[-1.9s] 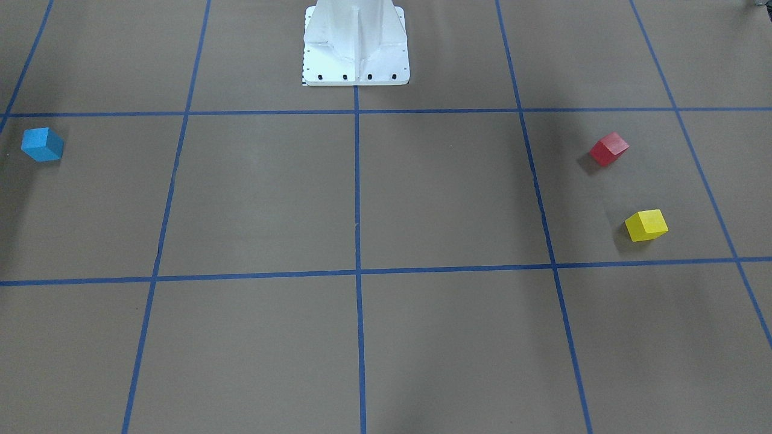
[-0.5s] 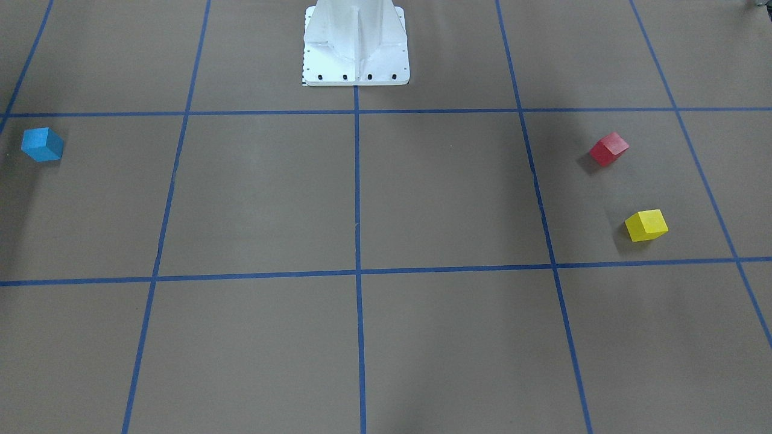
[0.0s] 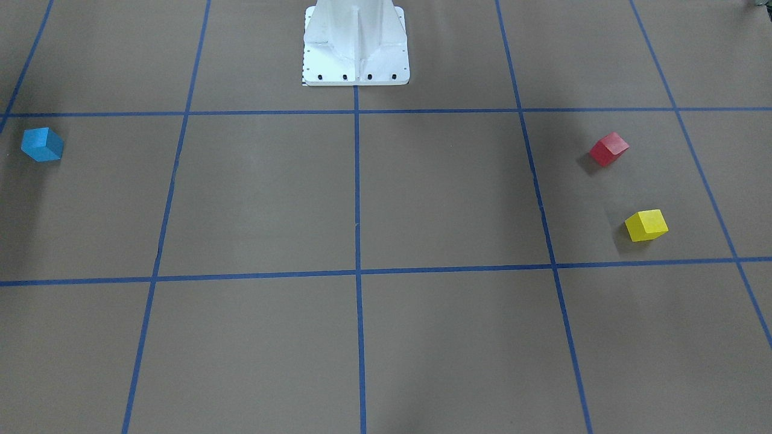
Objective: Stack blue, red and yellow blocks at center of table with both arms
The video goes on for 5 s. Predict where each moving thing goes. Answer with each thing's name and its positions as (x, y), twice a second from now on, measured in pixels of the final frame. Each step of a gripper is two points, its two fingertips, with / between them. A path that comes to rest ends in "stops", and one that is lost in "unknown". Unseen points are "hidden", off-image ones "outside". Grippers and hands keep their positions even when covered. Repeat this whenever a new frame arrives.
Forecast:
blue block: (42, 145) (42, 145) (42, 145) (42, 145) (42, 145) (42, 145) (42, 145) (45, 146) (56, 149) (128, 195) (202, 209)
robot's right gripper: outside outside outside (24, 140)/outside (54, 135)/(12, 140) (67, 135)/(25, 140) (66, 137)/(26, 141) (65, 141)/(38, 144) (74, 144)/(51, 147) (137, 186)/(111, 190) (267, 220)/(240, 225)

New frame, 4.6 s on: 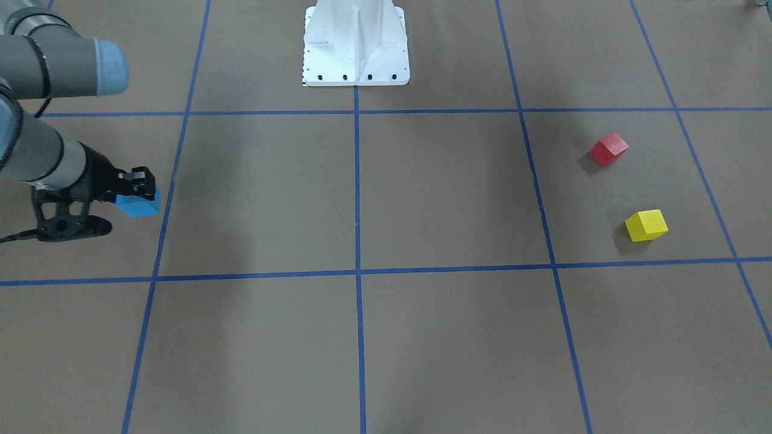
blue block: (139, 201) (212, 210) (286, 218) (342, 223) (356, 220) stops
robot's left gripper: outside outside outside outside outside outside outside outside/(739, 159) (707, 153)/(670, 158) (661, 154)/(626, 164) (645, 145)/(611, 155)
robot's right gripper: (153, 192)/(126, 196) (282, 222)/(255, 227) (333, 226)/(308, 227) (357, 215)/(333, 216) (366, 211)/(343, 213) (373, 211)/(349, 212) (382, 213)/(338, 216) (323, 241)/(275, 243) (228, 266)/(178, 273) (190, 273)/(139, 282) (189, 273)/(138, 283)

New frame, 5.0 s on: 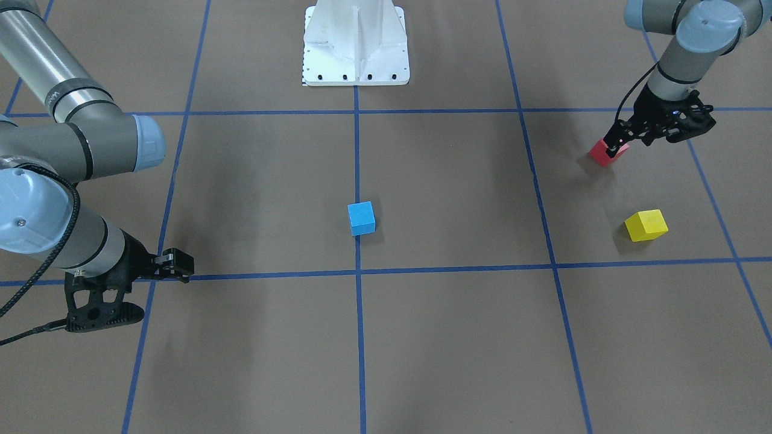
red block: (609, 149) (609, 149) (609, 149) (609, 149) (609, 149) (608, 148) (605, 143) (540, 155) (461, 171) (390, 185) (378, 193)
robot's left gripper: (645, 146)/(611, 156) (643, 140)/(610, 150) (638, 141)/(604, 151) (630, 140)/(597, 149) (626, 139)/(593, 148) (620, 142)/(596, 149) (611, 140)/(591, 145) (574, 139)/(551, 141) (471, 149)/(445, 151) (400, 178)/(373, 179) (381, 196)/(355, 196)
robot's right gripper: (189, 274)/(138, 283) (190, 272)/(140, 281) (189, 273)/(138, 281) (190, 270)/(140, 279) (191, 269)/(141, 278) (189, 269)/(140, 278) (189, 269)/(140, 277) (187, 271)/(137, 279) (169, 278)/(117, 285) (114, 285)/(60, 292) (84, 284)/(31, 291)

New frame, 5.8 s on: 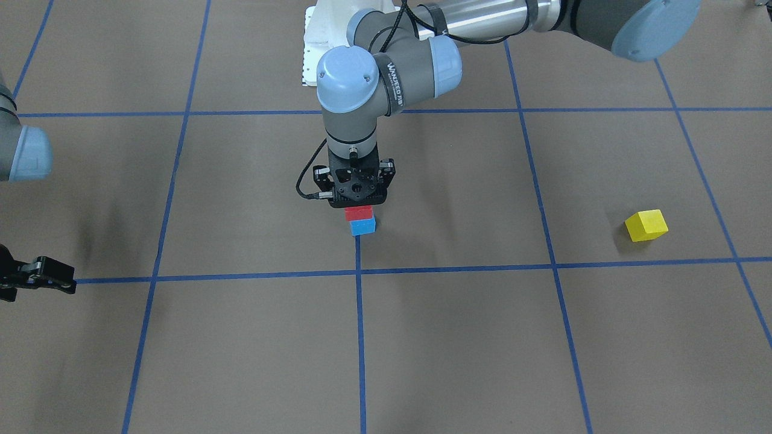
robot's left gripper: (370, 195)/(345, 197) (370, 196)/(345, 200) (374, 198)/(349, 201) (375, 199)/(350, 202) (380, 196)/(337, 201) (385, 194)/(341, 200) (473, 180)/(424, 181) (619, 199)/(568, 199) (671, 222)/(624, 222) (680, 230)/(635, 229) (682, 229)/(638, 230)

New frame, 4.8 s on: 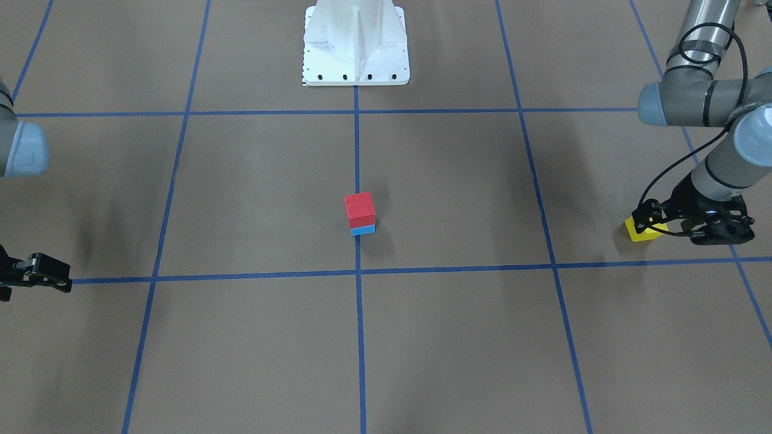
yellow block: (647, 225) (647, 226) (647, 226) (648, 227) (649, 226) (648, 226) (628, 222) (572, 212) (501, 200) (388, 181) (358, 188)
robot's left gripper: (682, 229)/(638, 230) (682, 229)/(639, 230) (683, 233)/(641, 234) (681, 233)/(640, 235) (679, 230)/(639, 234) (664, 226)/(626, 230) (653, 224)/(629, 227) (628, 220)/(602, 223) (516, 199)/(487, 201) (397, 184)/(368, 187) (375, 188)/(348, 191)

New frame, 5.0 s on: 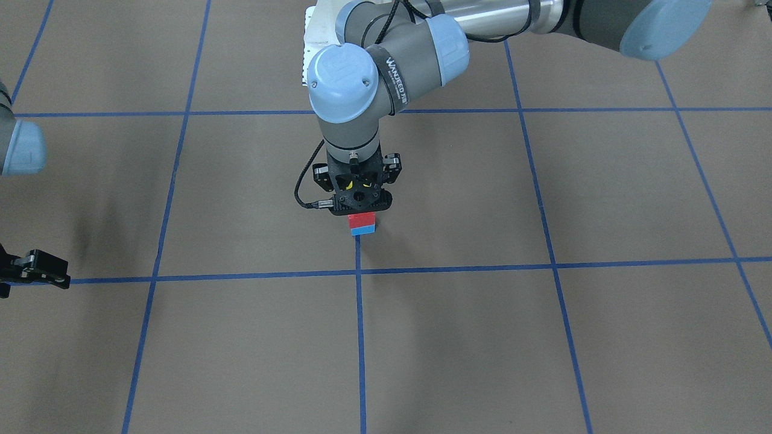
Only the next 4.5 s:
robot's left gripper: (376, 188)/(349, 191) (372, 192)/(345, 195) (374, 195)/(348, 198) (383, 193)/(342, 197) (383, 187)/(336, 191) (449, 151)/(398, 153) (652, 160)/(594, 157) outside/(768, 188) outside outside
robot's right gripper: (73, 278)/(20, 286) (73, 278)/(19, 286) (72, 279)/(19, 287) (71, 279)/(18, 287) (67, 281)/(14, 288) (50, 285)/outside outside outside outside outside

